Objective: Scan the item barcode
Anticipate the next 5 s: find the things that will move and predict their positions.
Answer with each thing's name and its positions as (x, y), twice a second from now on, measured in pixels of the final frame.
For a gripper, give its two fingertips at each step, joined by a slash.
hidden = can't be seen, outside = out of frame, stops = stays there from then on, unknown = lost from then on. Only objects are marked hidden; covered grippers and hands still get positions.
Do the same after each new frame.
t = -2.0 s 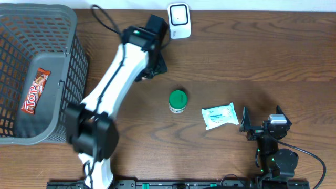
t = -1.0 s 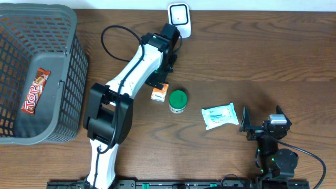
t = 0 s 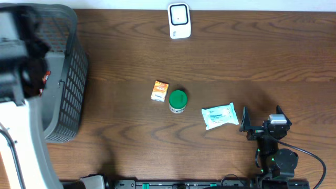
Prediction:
red candy bar: (36, 91) (36, 91) (36, 91) (36, 91) (36, 90) (38, 89) (38, 83) (43, 54) (57, 39) (98, 38) (170, 60)
robot's left gripper: outside/(22, 43) outside/(13, 76) (9, 82)/(39, 76) (22, 90)/(46, 87) (23, 93)/(47, 90) (40, 93)/(41, 93) (41, 89)/(42, 89) (44, 58)/(45, 57) (66, 45)/(66, 44) (100, 43)/(100, 43) (175, 74)/(175, 75)

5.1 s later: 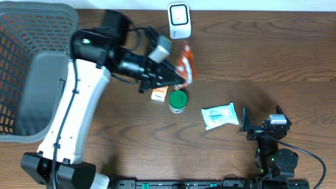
red candy bar: (186, 66) (207, 81) (208, 77) (208, 76) (194, 27) (190, 9) (185, 4) (187, 4) (191, 12) (199, 27) (210, 48)
robot's left gripper: (186, 80)/(186, 81) (206, 93)/(205, 94) (206, 93)/(205, 94) (206, 92)/(206, 93) (187, 41)/(188, 42) (181, 22)/(182, 22) (175, 10)/(176, 10) (179, 8)/(180, 9) (186, 11)/(187, 11) (213, 39)/(213, 39) (234, 71)/(235, 72)

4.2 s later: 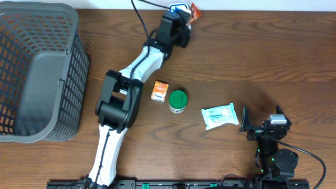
red candy bar: (193, 15) (204, 36) (214, 56) (225, 76) (225, 76) (225, 76) (225, 76) (224, 78) (259, 87) hidden hidden
robot's left gripper: (189, 25)/(189, 25) (229, 65)/(230, 66) (229, 67)/(231, 69) (212, 53)/(232, 69) outside/(152, 4) outside/(40, 41) outside/(61, 42) outside/(62, 42) outside/(57, 47) outside/(47, 59) outside/(42, 60)
robot's right gripper: (245, 107)/(274, 107) (245, 107)/(274, 107) (245, 107)/(274, 106) (241, 109)/(268, 107) (225, 86)/(244, 90) (210, 66)/(229, 80) (223, 60)/(236, 76) (224, 75)/(226, 77) (256, 88)/(256, 88) outside outside

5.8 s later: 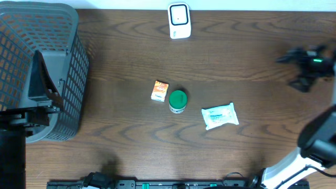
light teal wipes packet: (220, 116) (219, 116) (216, 117) (210, 113) (224, 92) (238, 103) (231, 128) (222, 131) (211, 126) (214, 105) (216, 95)
robot's left gripper: outside/(35, 56) outside/(28, 71) outside/(6, 118) outside outside/(2, 134) outside/(21, 113) outside/(21, 112) outside/(21, 112) outside/(21, 112) outside/(27, 108) outside/(35, 99)
robot's right gripper: (269, 62)/(282, 82) (222, 95)/(241, 106) (216, 111)/(230, 117) (213, 116)/(213, 116) (232, 92)/(232, 92) (251, 102)/(251, 102) (240, 134)/(240, 134) (230, 132)/(230, 132) (212, 129)/(212, 129) (226, 102)/(226, 102) (214, 91)/(226, 102)

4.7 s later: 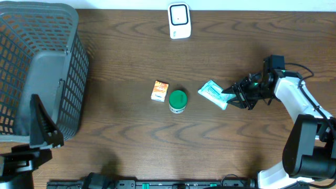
light teal wipes packet: (216, 94) (216, 95) (216, 95) (211, 99) (207, 104) (208, 92) (202, 82) (194, 49) (186, 7) (178, 9) (199, 23)
robot's left gripper: outside/(32, 102) outside/(35, 99) outside/(35, 99) outside/(35, 99) outside/(35, 99) outside/(35, 99) outside/(35, 99) outside/(35, 99) outside/(51, 87) stops
robot's right gripper: (222, 93)/(227, 101) (205, 90)/(223, 91) (208, 98)/(224, 89) (216, 94)/(217, 93) (205, 106)/(205, 106) (204, 88)/(204, 88) (200, 85)/(200, 85) (190, 48)/(191, 48) (186, 12)/(186, 12) (177, 7)/(177, 7) (191, 28)/(192, 28)

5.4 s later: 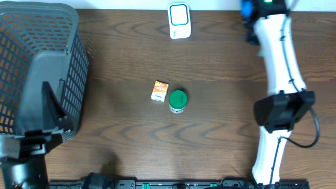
light teal wipes packet: (264, 43) hidden hidden (334, 121) stops
white jar with green lid: (178, 101) (178, 101) (178, 101) (178, 101) (178, 101) (178, 101) (178, 101) (178, 103) (184, 105) (198, 108) (206, 109)
robot's left gripper: outside/(43, 90) outside/(32, 104) outside/(35, 103) outside/(35, 103) outside/(35, 103) outside/(35, 103) outside/(35, 103) outside/(35, 103) outside/(35, 103) stops
robot's right gripper: (273, 42)/(273, 42) (328, 89)/(329, 89) (318, 97)/outside (244, 47)/(270, 59) (186, 73)/(206, 93) (176, 86)/(192, 106) (172, 91)/(187, 110) (172, 100)/(183, 112) (174, 106)/(187, 113) (189, 109)/(203, 114) (194, 103)/(207, 107)

